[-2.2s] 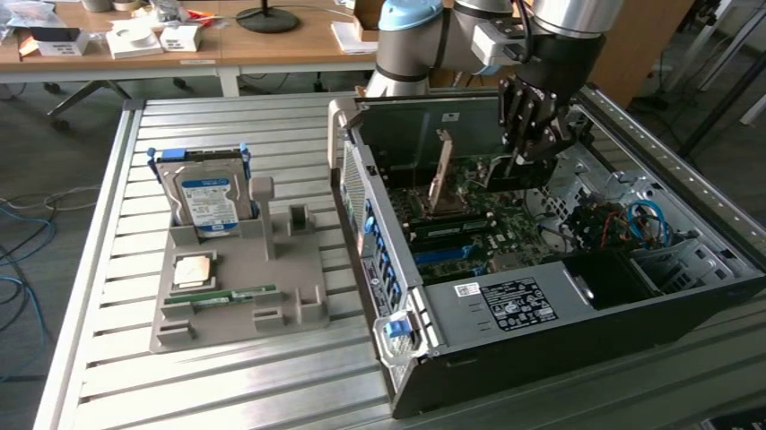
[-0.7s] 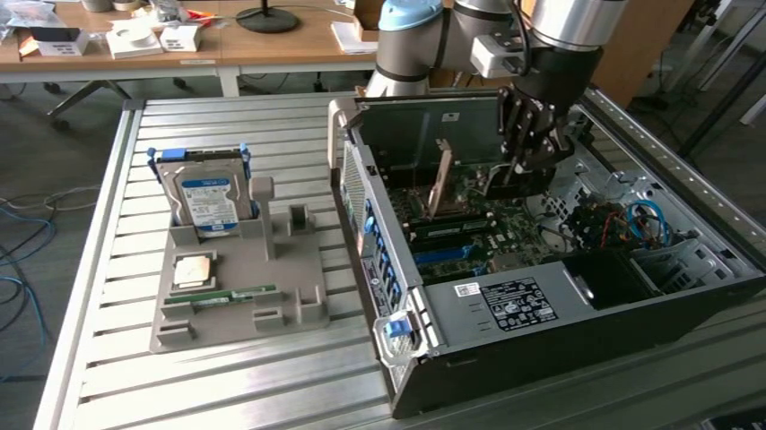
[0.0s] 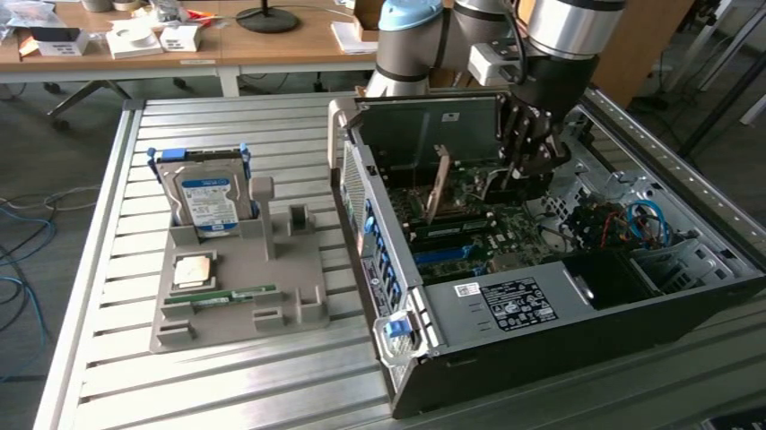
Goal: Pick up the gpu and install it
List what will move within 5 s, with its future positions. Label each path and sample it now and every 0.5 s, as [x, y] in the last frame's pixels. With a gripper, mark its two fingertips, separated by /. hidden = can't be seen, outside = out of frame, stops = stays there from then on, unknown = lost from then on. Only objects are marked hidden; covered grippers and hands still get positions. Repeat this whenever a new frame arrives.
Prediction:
graphics card with metal bracket: [487, 190] [485, 193] [484, 196] [482, 199] [481, 202] [480, 204] [479, 206] stops
gripper: [504, 176]/[509, 184] [502, 179]/[507, 188] [500, 183]/[505, 191] [499, 185]/[504, 193] [498, 187]/[503, 196] [496, 190]/[501, 199] [495, 193]/[500, 202] stops

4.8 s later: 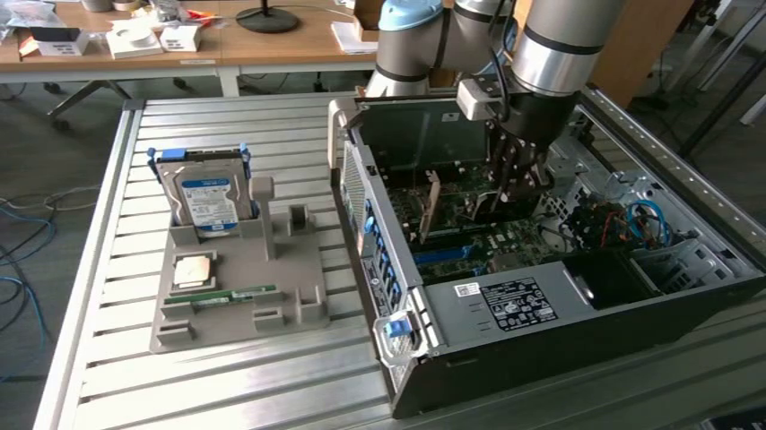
graphics card with metal bracket: [478, 210] [477, 210] [475, 211] [475, 212] [474, 213] [473, 215] [472, 216] [472, 218] [472, 219] [469, 220] [464, 222]
gripper: [494, 197]/[498, 206] [494, 197]/[498, 206] [492, 198]/[497, 206] [492, 198]/[497, 207] [491, 200]/[495, 209] [490, 202]/[495, 211] [490, 202]/[495, 211] [489, 205]/[493, 214] [488, 207]/[492, 216] stops

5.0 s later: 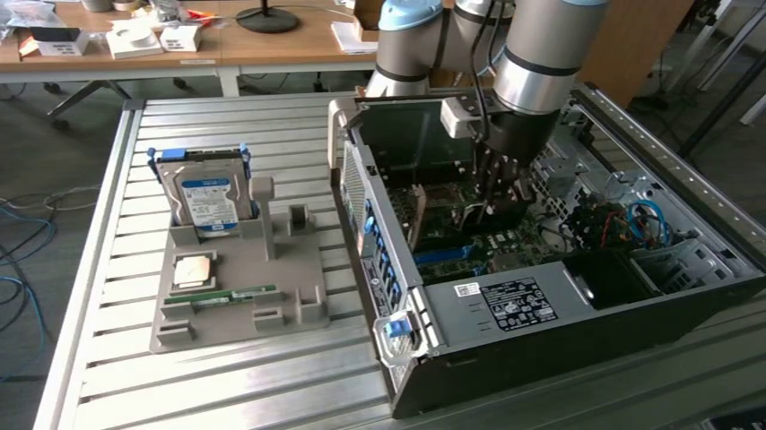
graphics card with metal bracket: [464, 222] [460, 223] [457, 224] [456, 225] [455, 226] [453, 226] [452, 227] stops
gripper: [482, 208]/[487, 217] [474, 210]/[479, 219] [473, 211]/[477, 220] [472, 213]/[477, 222] [471, 213]/[476, 222] [471, 213]/[475, 222] [468, 214]/[473, 223] stops

